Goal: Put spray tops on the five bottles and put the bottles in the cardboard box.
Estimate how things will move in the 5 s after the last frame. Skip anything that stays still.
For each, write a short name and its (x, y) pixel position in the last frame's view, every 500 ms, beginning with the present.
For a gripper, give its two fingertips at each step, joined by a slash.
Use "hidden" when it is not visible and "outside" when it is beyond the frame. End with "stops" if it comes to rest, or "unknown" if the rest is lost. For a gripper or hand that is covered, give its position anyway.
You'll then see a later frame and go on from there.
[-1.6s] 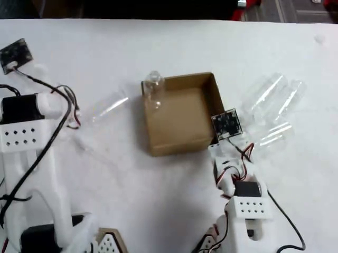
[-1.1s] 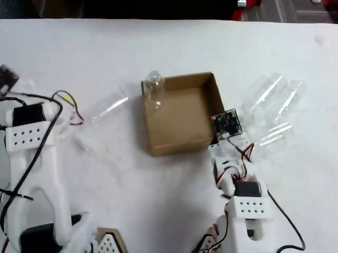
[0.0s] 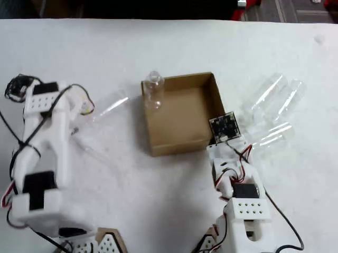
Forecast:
clear plastic bottle: (106, 107) (106, 107) (106, 107) (106, 111) (107, 117) (106, 118) (105, 118) (105, 118) (106, 119) stops
left gripper: (70, 108)/(84, 112) (83, 102)/(99, 101) (97, 96)/(113, 90) (99, 102)/(114, 96) (98, 110)/(113, 106) (88, 107)/(106, 103) (76, 101)/(97, 96) (75, 104)/(96, 99) (73, 109)/(91, 106) (75, 110)/(93, 107) (78, 112)/(96, 107)

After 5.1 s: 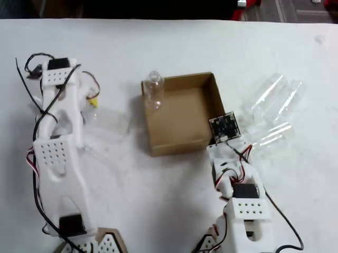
clear plastic bottle: (108, 120) (109, 121) (109, 122) (111, 121) (114, 119) (112, 124) (105, 107) (103, 107) (120, 118) (146, 122) (179, 100)
left gripper: (78, 112)/(97, 106) (79, 113)/(96, 107) (79, 113)/(95, 109) (81, 114)/(96, 109) (85, 115)/(100, 108) (86, 118)/(95, 113) (78, 95)/(85, 90) (84, 75)/(95, 72) (113, 73)/(125, 72) (145, 80)/(158, 83) (177, 63)/(187, 66)
right gripper: (213, 137)/(220, 135) (213, 137)/(220, 135) (213, 137)/(220, 135) (213, 137)/(220, 135) (213, 137)/(220, 135) (213, 137)/(220, 135) (213, 137)/(220, 135) (213, 137)/(220, 135) (218, 136)/(225, 135) (230, 134)/(237, 133) (241, 132)/(247, 132)

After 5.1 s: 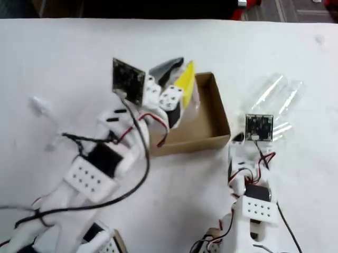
clear plastic bottle: (186, 95) (185, 87) (180, 87) (176, 87) (174, 87) (173, 87) (172, 87) (172, 87) (173, 87) (172, 86) (172, 84)
left gripper: (183, 58)/(193, 61) (195, 57)/(204, 60) (190, 59)/(197, 62) (185, 59)/(193, 62) (183, 59)/(192, 62) (181, 59)/(191, 63) (182, 54)/(193, 57) (157, 41)/(172, 42) (100, 75)/(114, 72) (76, 103)/(88, 99) (79, 105)/(90, 102)
right gripper: (243, 132)/(249, 132) (243, 131)/(249, 131) (243, 131)/(249, 131) (242, 131)/(249, 131) (242, 131)/(248, 131) (242, 131)/(248, 131) (241, 131)/(248, 131) (241, 131)/(248, 131) (237, 133)/(244, 132) (227, 137)/(234, 135) (223, 136)/(229, 134)

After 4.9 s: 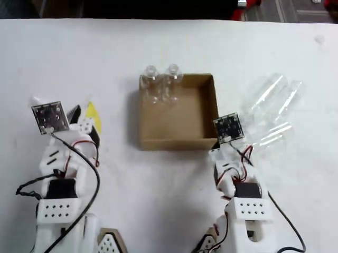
clear plastic bottle: (266, 95) (266, 95) (266, 95) (266, 95) (266, 95) (266, 95) hidden (273, 125) stops
clear plastic bottle: (287, 101) hidden hidden hidden hidden (285, 104) (299, 111) hidden hidden hidden hidden
clear plastic bottle: (269, 138) (267, 138) (265, 139) (264, 139) (266, 139) (265, 140) (263, 143) (260, 158) (251, 169) (242, 180) (236, 187)
white spray top: (249, 124) (249, 124) (249, 124) (249, 124) (249, 124) (249, 124) hidden hidden hidden hidden (255, 128)
left gripper: (79, 105)/(90, 102) (79, 104)/(90, 101) (79, 103)/(90, 101) (79, 103)/(90, 100) (79, 102)/(90, 99) (80, 100)/(91, 98) (81, 100)/(92, 98) (81, 100)/(92, 98) (83, 101)/(95, 99) (86, 102)/(97, 101) (87, 103)/(99, 102)
right gripper: (218, 140)/(224, 138) (240, 118)/(248, 117) (262, 96)/(271, 95) (266, 97)/(282, 89) (262, 105)/(279, 93) (258, 107)/(274, 95) (249, 108)/(261, 97) (253, 99)/(264, 91) (281, 103)/(291, 96) (308, 107)/(318, 101) (317, 117)/(327, 112)

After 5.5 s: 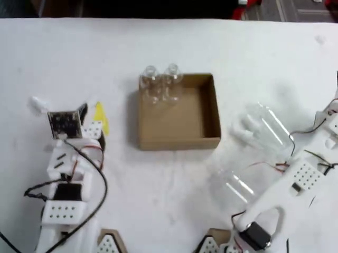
left gripper: (87, 103)/(99, 102) (87, 103)/(99, 102) (87, 103)/(99, 102) (87, 103)/(99, 102) (79, 103)/(87, 103) (48, 119)/(53, 120) (15, 166)/(21, 163) (0, 186)/(5, 180) (1, 186)/(6, 180) (6, 173)/(12, 169) (17, 163)/(24, 160)
right gripper: (318, 116)/(329, 111) outside (270, 138)/(278, 138) (253, 152)/(260, 152) (231, 168)/(237, 167) (223, 174)/(229, 172) stops

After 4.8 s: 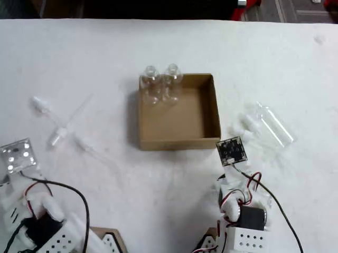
clear plastic bottle: (258, 192) (258, 192) (267, 190) (279, 187) (291, 184) stops
left gripper: (14, 164)/(20, 161) (23, 161)/(29, 158) (27, 161)/(34, 158) (29, 161)/(35, 158) (30, 161)/(37, 158) (31, 161)/(37, 158) (33, 160)/(40, 157) stops
right gripper: (223, 174)/(229, 172) (223, 174)/(229, 172) (223, 174)/(229, 172) (220, 174)/(226, 172) (217, 174)/(223, 172) (215, 174)/(221, 172) (215, 175)/(221, 173) (219, 169)/(225, 168) (226, 159)/(232, 159) (232, 149)/(239, 151) (257, 143)/(264, 142)

